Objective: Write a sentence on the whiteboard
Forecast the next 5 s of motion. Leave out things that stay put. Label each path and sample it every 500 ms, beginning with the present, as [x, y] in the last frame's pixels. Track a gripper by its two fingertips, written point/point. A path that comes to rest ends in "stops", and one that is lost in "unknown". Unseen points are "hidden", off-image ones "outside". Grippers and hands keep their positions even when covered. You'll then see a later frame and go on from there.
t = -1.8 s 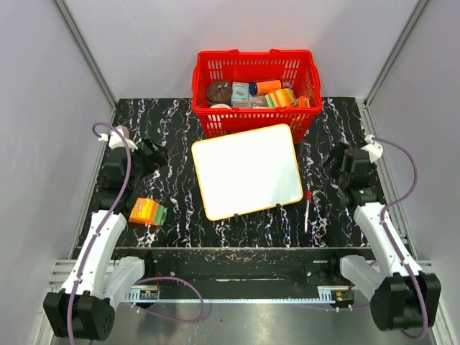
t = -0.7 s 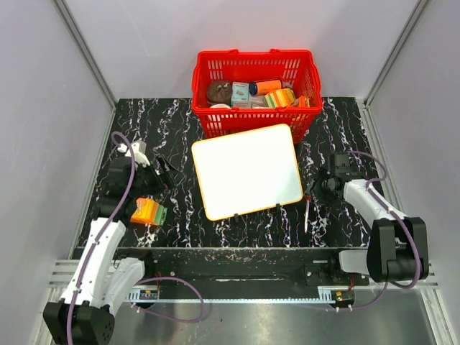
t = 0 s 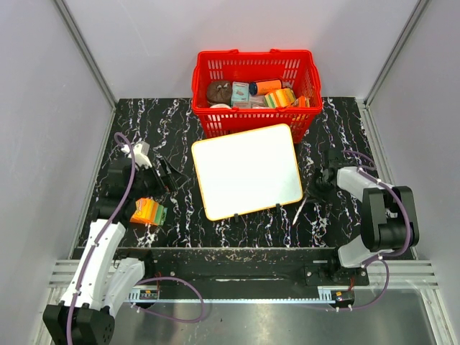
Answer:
red and white marker: [302, 206] [306, 206] [322, 190] [318, 168] [307, 155] [305, 151] [279, 139] [251, 145] [252, 159] [254, 164] [255, 164]
robot's left gripper: [168, 183]/[187, 177] [167, 183]/[186, 178] [171, 183]/[192, 182] [225, 172]/[243, 180] [280, 164]/[295, 174] [300, 174]/[300, 175] [275, 162]/[276, 162] [241, 169]/[242, 170] [244, 188]/[245, 189] stops
robot's right gripper: [303, 198]/[307, 200] [306, 198]/[306, 198] [330, 183]/[330, 183] [328, 156]/[328, 156] [307, 149]/[307, 149] [308, 147]/[308, 147] [296, 150]/[310, 155] [271, 159]/[279, 159] [245, 166]/[247, 160] [243, 174]/[244, 168] [242, 178]/[242, 172]

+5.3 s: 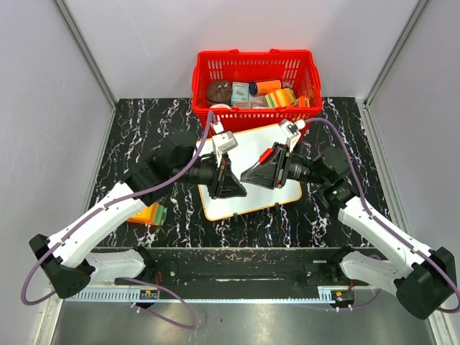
red and white marker: [256, 165] [260, 168] [264, 171] [299, 165] [309, 167] [308, 169] [306, 171] [294, 169] [278, 164] [266, 159] [264, 157]
robot's left gripper: [246, 191]/[247, 192] [240, 186]/[249, 204] [211, 188]/[226, 200] [198, 180]/[216, 189] [195, 175]/[215, 181] [195, 177]/[215, 183] [181, 183]/[201, 182] [178, 184]/[195, 180] [184, 172]/[199, 170] stops
robot's right gripper: [241, 178]/[241, 175] [240, 176]/[240, 175] [257, 172]/[258, 171] [291, 164]/[292, 164] [303, 166]/[304, 166] [303, 168]/[304, 168] [299, 171]/[300, 171] [288, 168]/[289, 168] [268, 165]/[269, 165] [259, 161]/[260, 160] [257, 158]/[258, 158]

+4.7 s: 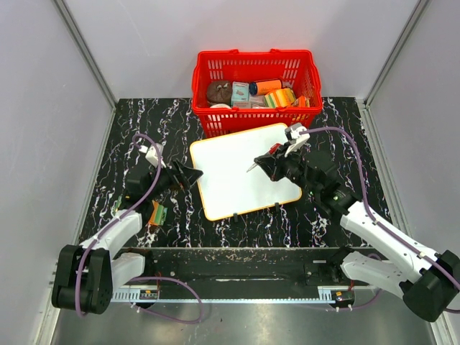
red and white marker: [264, 157] [264, 157] [265, 157] [265, 158] [261, 155] [248, 149] [245, 139] [241, 136] [239, 137] [239, 140] [241, 143]
robot's left gripper: [187, 172]/[201, 171] [193, 169]/[205, 169] [202, 163]/[210, 165] [209, 165]/[210, 166] [213, 167]/[213, 167] stops
robot's right gripper: [257, 158]/[258, 158] [257, 158]/[258, 158] [258, 158]/[259, 158] [258, 158]/[258, 158] [254, 155]/[255, 154] [241, 148]/[242, 148] [238, 137]/[239, 136] [234, 134]/[235, 134] [232, 137]/[233, 136] [233, 139]/[234, 139] [234, 142]/[235, 142]

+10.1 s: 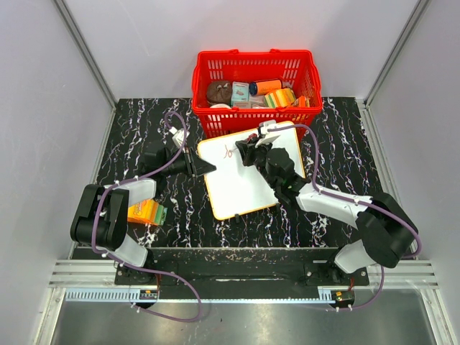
red and white marker: [245, 142] [247, 142] [248, 142] [247, 143] [247, 143] [249, 146] [252, 144] [250, 142] [252, 142] [253, 145] [254, 151]
robot's right gripper: [239, 141]/[240, 141] [243, 142]/[244, 142] [244, 140]/[245, 140] [243, 141]/[244, 140] [242, 141]/[243, 141] [246, 145]/[247, 145] [249, 143]/[249, 142] [246, 140]/[247, 140] [248, 139]/[249, 139] [248, 143]/[249, 143] [250, 150]/[251, 150]

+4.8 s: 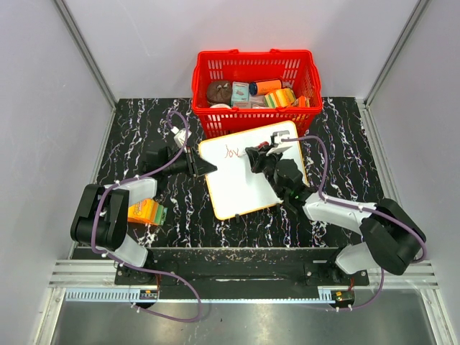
red and white marker: [254, 149] [254, 155] [261, 149] [270, 144] [273, 141] [269, 137] [267, 136] [267, 136] [267, 137] [269, 139] [270, 142]
robot's right gripper: [249, 148]/[250, 147] [250, 154]/[251, 154] [255, 147]/[256, 147] [271, 138]/[272, 138] [268, 140]/[269, 140] [263, 135]/[264, 135] [261, 136]/[262, 136] [263, 134]/[264, 134] [264, 134]/[264, 134] [264, 139]/[265, 139] [265, 141]/[266, 141]

